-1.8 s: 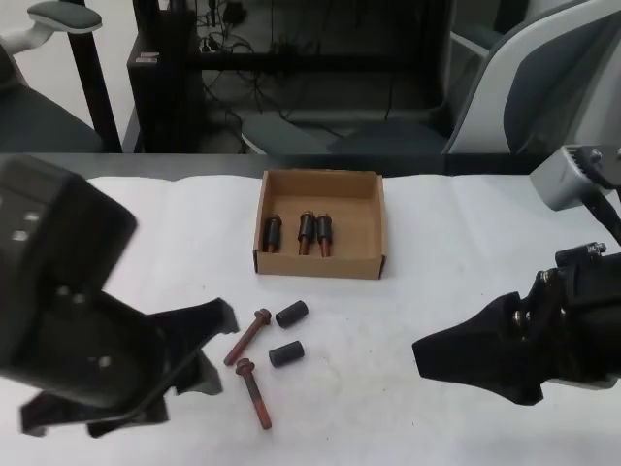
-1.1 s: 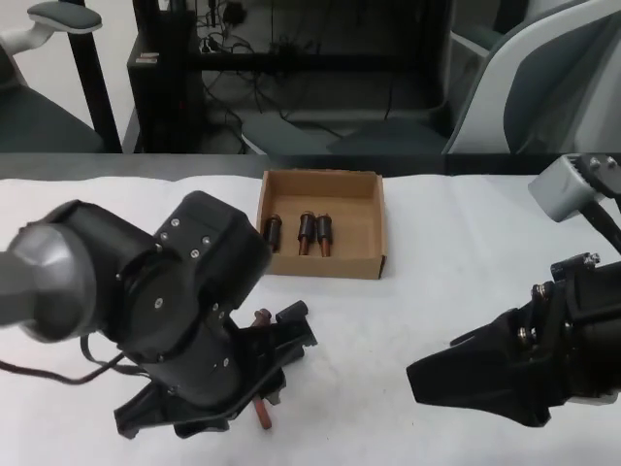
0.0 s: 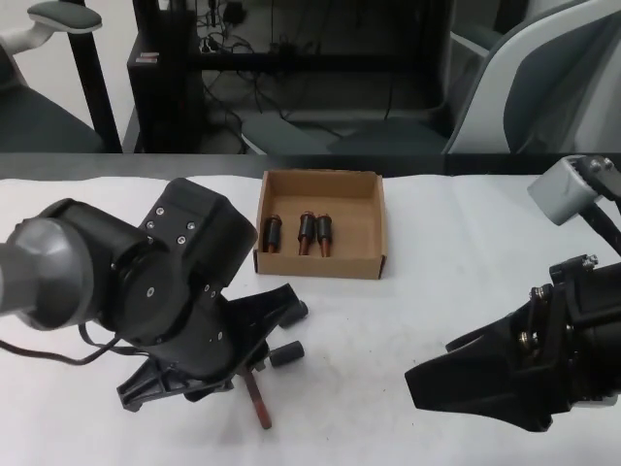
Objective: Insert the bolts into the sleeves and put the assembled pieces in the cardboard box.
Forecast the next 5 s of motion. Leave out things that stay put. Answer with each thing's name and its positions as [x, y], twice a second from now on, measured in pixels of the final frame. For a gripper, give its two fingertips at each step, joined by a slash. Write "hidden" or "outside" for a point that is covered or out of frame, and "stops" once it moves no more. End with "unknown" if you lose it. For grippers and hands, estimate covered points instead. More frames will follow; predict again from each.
rusty bolt: [254, 393] [254, 393] [254, 393] [254, 393] [258, 393] [253, 395] [213, 368] [173, 367] [144, 370] [145, 380] [156, 356]
robot's left gripper: [228, 382]/[261, 362] [242, 385]/[274, 368] [235, 400]/[267, 383] [236, 400]/[267, 383] [252, 389]/[262, 384] [246, 384]/[256, 380] [224, 330]/[236, 329] [164, 336]/[177, 337] [140, 357]/[152, 361] [124, 379]/[136, 384] [154, 336]/[166, 341]
robot's right gripper: [419, 386]/[458, 355] [419, 386]/[458, 355] [420, 387]/[458, 355] [420, 387]/[458, 355] [420, 388]/[458, 355] [420, 388]/[458, 355] [421, 384]/[461, 353] [423, 363]/[473, 351] [388, 344]/[442, 362] [296, 363]/[342, 407] [241, 326]/[268, 365]

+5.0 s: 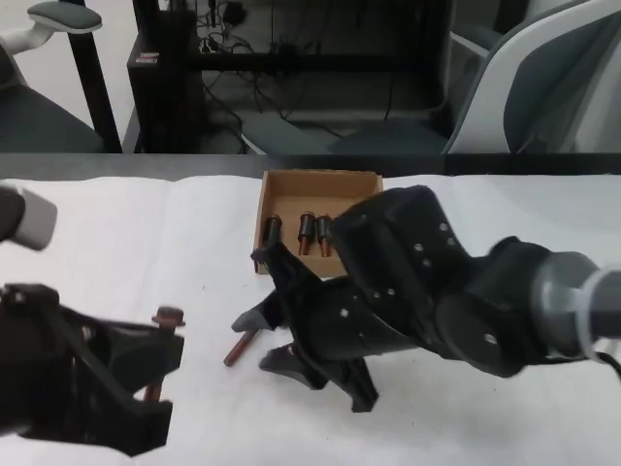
rusty bolt: [160, 359] [105, 304] [69, 267] [68, 266] [72, 268] [75, 270] [74, 269] [74, 269] [72, 269] [70, 270] [71, 298]
black sleeve: [286, 353] [286, 353] [286, 353] [286, 353] [286, 353] [286, 353] [286, 353] [285, 346] [287, 347] [289, 349] [291, 290]
robot's left gripper: [154, 340]/[166, 346] [87, 257]/[98, 259] [60, 245]/[72, 247] [59, 245]/[71, 247] [65, 248]/[76, 251] [66, 248]/[78, 251] [66, 248]/[78, 251] [66, 248]/[77, 251] [64, 247]/[76, 251] [62, 247]/[73, 251] [61, 274]/[73, 280]
robot's right gripper: [241, 325]/[268, 364] [278, 349]/[303, 391] [269, 331]/[294, 370] [284, 349]/[311, 386] [280, 340]/[296, 364] [277, 343]/[293, 367] [265, 343]/[283, 365] [281, 336]/[300, 355] [287, 336]/[306, 356] [287, 342]/[302, 356] [281, 308]/[300, 320]

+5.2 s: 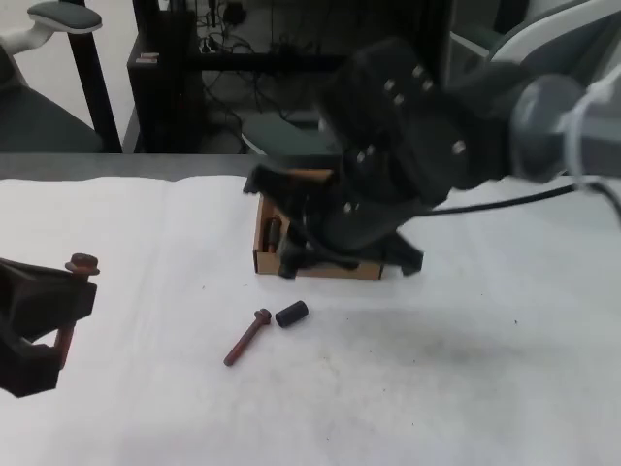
rusty bolt: [71, 312] [141, 240] [265, 168] [244, 162] [251, 150] [256, 138] [256, 133] [258, 142] [262, 160] [265, 184] [268, 187]
black sleeve: [292, 260] [321, 285] [318, 254] [296, 254] [283, 248] [275, 234] [266, 213] [265, 208] [264, 205] [267, 215] [271, 209]
robot's left gripper: [66, 290]/[77, 296] [137, 220]/[146, 223] [260, 148]/[267, 149] [242, 148]/[249, 148] [249, 136]/[255, 136] [252, 122]/[258, 122] [253, 120]/[258, 120] [254, 116]/[259, 115] [257, 146]/[262, 145] [257, 175]/[262, 175] [259, 165]/[264, 165]
robot's right gripper: [283, 252]/[304, 261] [310, 271]/[331, 276] [306, 241]/[321, 232] [285, 245]/[297, 237] [274, 238]/[285, 231] [265, 220]/[276, 214] [259, 200]/[269, 195] [256, 192]/[266, 187] [256, 194]/[267, 189] [261, 199]/[272, 194] [265, 193]/[275, 188]

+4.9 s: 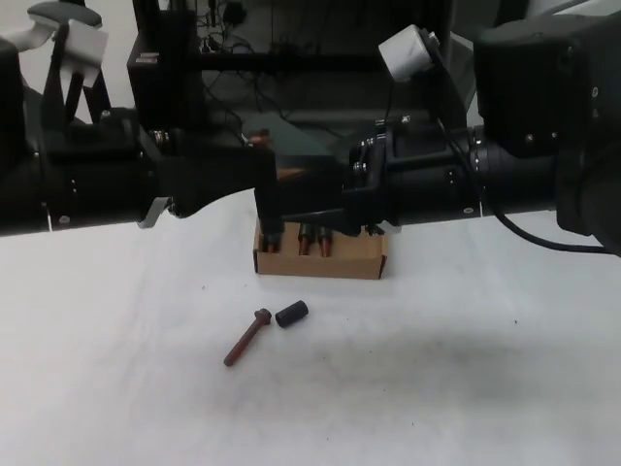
rusty bolt: [266, 183] [275, 206] [289, 226] [305, 237] [321, 238] [338, 236] stops
black sleeve: [270, 211] [275, 200] [287, 214] [303, 226] [320, 229] [337, 230] stops
bolt with black sleeve: [273, 235] [273, 235] [273, 235] [273, 235] [273, 235] [273, 235] [274, 235] [278, 235] [284, 236] [289, 237] [289, 237]
robot's left gripper: [258, 170]/[264, 170] [251, 151]/[275, 154] [236, 116]/[263, 119] [166, 177]/[205, 183] [69, 216]/[117, 235] [67, 231]/[116, 249] [67, 234]/[115, 252] [67, 234]/[115, 252] [74, 233]/[121, 258] [126, 265]/[169, 287] [184, 292]/[221, 306]
robot's right gripper: [265, 196]/[275, 191] [268, 185]/[279, 180] [275, 200]/[286, 195] [295, 220]/[310, 217] [308, 186]/[324, 189] [335, 199]/[351, 202] [329, 221]/[358, 228] [326, 207]/[365, 218] [331, 179]/[380, 181] [362, 281]/[419, 280] [420, 310]/[476, 308]

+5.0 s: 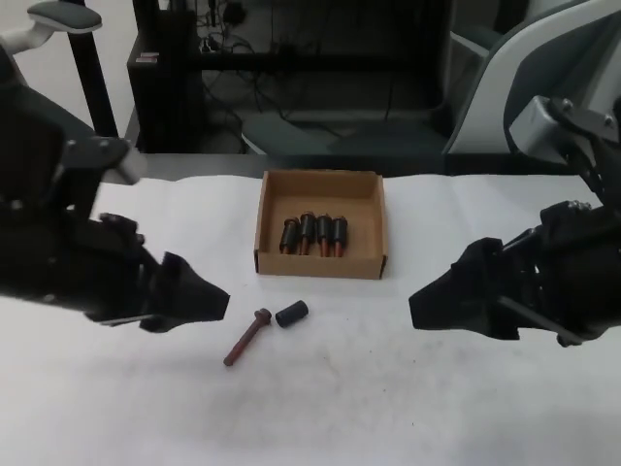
rusty bolt: [247, 337] [247, 337] [247, 337] [247, 337] [247, 337] [244, 335] [227, 326] [210, 317] [183, 307] [112, 296] [17, 255]
robot's left gripper: [184, 292]/[221, 306] [205, 268]/[236, 286] [240, 310]/[269, 336] [246, 295]/[278, 317] [243, 331]/[274, 351] [247, 324]/[278, 344] [260, 330]/[267, 335] [239, 340]/[246, 345] [195, 309]/[203, 316] [115, 265]/[126, 274] [18, 220]/[32, 231]
robot's right gripper: [420, 310]/[476, 308] [417, 313]/[471, 310] [415, 317]/[467, 311] [414, 319]/[465, 310] [414, 320]/[465, 311] [414, 320]/[465, 311] [414, 320]/[465, 311] [414, 320]/[465, 311] [414, 319]/[465, 311] [371, 321]/[426, 338] [297, 299]/[334, 345]

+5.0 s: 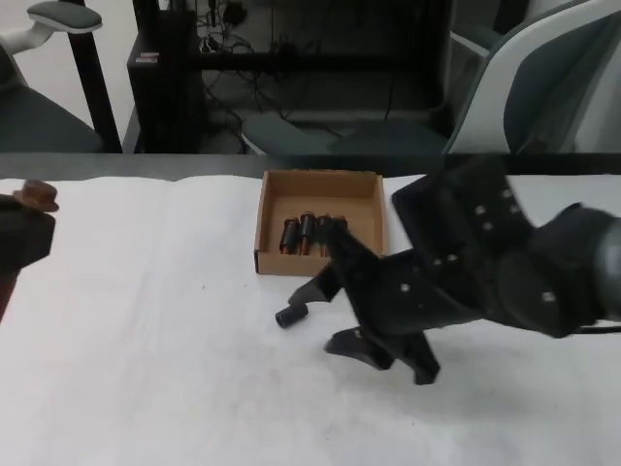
rusty bolt: [17, 255] [25, 260] [25, 260] [24, 259] [24, 259] [22, 259] [17, 272] [11, 275] [9, 283] [92, 261] [190, 175]
black sleeve: [291, 314] [291, 314] [291, 314] [291, 314] [285, 307] [285, 307] [285, 307] [286, 305] [284, 300] [275, 270] [298, 258]
robot's left gripper: [18, 220]/[32, 231] [29, 227]/[43, 238] [29, 227]/[43, 238] [29, 227]/[43, 238] [29, 227]/[43, 238] [29, 227]/[43, 239] [22, 244]/[35, 257] [19, 242]/[32, 255] [17, 253]/[30, 266] [101, 230]/[112, 242] [197, 144]/[208, 152]
robot's right gripper: [297, 299]/[334, 345] [255, 261]/[288, 306] [278, 294]/[314, 334] [280, 304]/[307, 336] [275, 303]/[293, 326] [275, 303]/[293, 326] [275, 304]/[292, 327] [282, 302]/[294, 317] [276, 299]/[291, 311] [264, 272]/[286, 274] [293, 270]/[313, 264]

